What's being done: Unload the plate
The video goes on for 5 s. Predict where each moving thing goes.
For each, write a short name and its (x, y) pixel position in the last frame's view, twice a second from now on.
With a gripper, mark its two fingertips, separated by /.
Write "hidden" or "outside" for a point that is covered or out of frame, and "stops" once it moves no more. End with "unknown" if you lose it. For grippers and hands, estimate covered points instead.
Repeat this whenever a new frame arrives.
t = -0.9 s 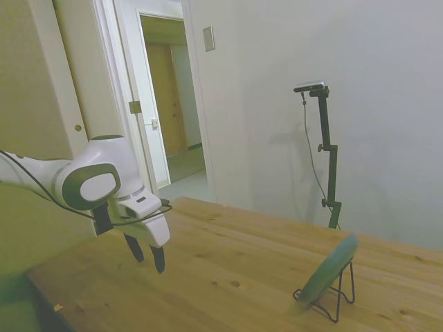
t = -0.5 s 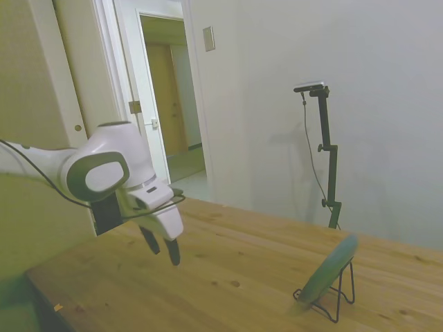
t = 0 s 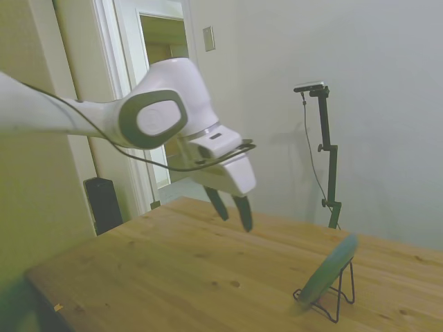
teal plate: (327, 273) (327, 273) (327, 273) (327, 273) (327, 273) (327, 273) (325, 273) (323, 264) (315, 245) (279, 215) (236, 212)
gripper: (257, 228)/(235, 218) (298, 206)/(274, 202) (348, 217)/(321, 215) (355, 239)/(326, 236) (357, 249)/(328, 246) (359, 250)/(335, 248) (355, 251)/(342, 250) (347, 246)/(344, 246) (339, 232)/(339, 232) (305, 198)/(305, 198) (245, 202)/(245, 202)

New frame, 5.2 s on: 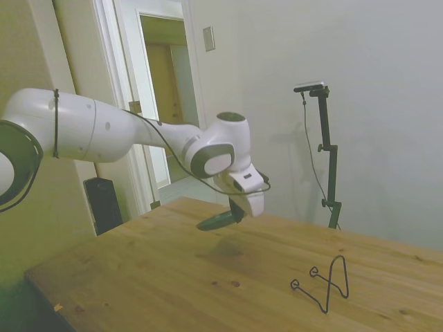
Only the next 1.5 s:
teal plate: (221, 219) (221, 243) (224, 249) (224, 250)
gripper: (239, 220)/(239, 220) (242, 251)/(242, 251) (245, 259)/(245, 259) (246, 257)/(243, 254)

